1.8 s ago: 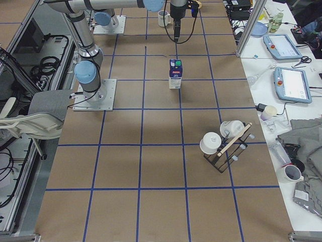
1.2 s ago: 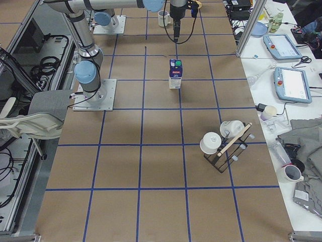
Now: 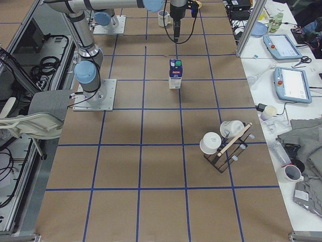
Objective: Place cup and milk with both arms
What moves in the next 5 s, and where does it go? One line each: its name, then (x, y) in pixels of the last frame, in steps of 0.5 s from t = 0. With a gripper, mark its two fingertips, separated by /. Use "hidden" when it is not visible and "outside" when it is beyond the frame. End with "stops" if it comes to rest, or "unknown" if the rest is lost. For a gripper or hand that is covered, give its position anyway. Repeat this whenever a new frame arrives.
robot's left gripper: outside outside outside outside outside outside outside outside/(168, 2) (164, 4)/(164, 9) (164, 8)/(165, 13) (164, 12)/(164, 15)
robot's right gripper: (176, 31)/(176, 41) (176, 31)/(176, 41) (176, 31)/(176, 41) (176, 31)/(176, 41) (176, 31)/(176, 42) (176, 31)/(176, 42) (176, 34)/(176, 44) (181, 47)/(182, 56) (179, 59)/(180, 68) (175, 64)/(176, 73) (175, 67)/(176, 73)

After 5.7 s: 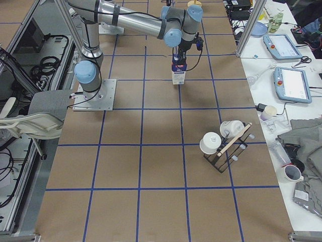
blue and white milk carton: (179, 70) (176, 62) (174, 54) (173, 50) stops
white cup: hidden hidden (182, 34) (181, 36) (180, 39) (179, 42) stops
robot's left gripper: (167, 11)/(167, 11) (175, 11)/(175, 11) (177, 22)/(177, 22) (179, 31)/(179, 31) (178, 35)/(178, 35) (177, 36)/(177, 37) (175, 38)/(175, 39) (176, 33)/(177, 38) (179, 16)/(180, 21) outside/(176, 0) outside
robot's right gripper: (178, 61)/(179, 65) (176, 52)/(177, 57) (173, 45)/(173, 50) (173, 42)/(173, 46) (173, 42)/(173, 47) (174, 40)/(173, 48) (180, 32)/(179, 41) (180, 30)/(181, 40) (176, 33)/(177, 43) (173, 34)/(174, 43) (173, 33)/(174, 43)

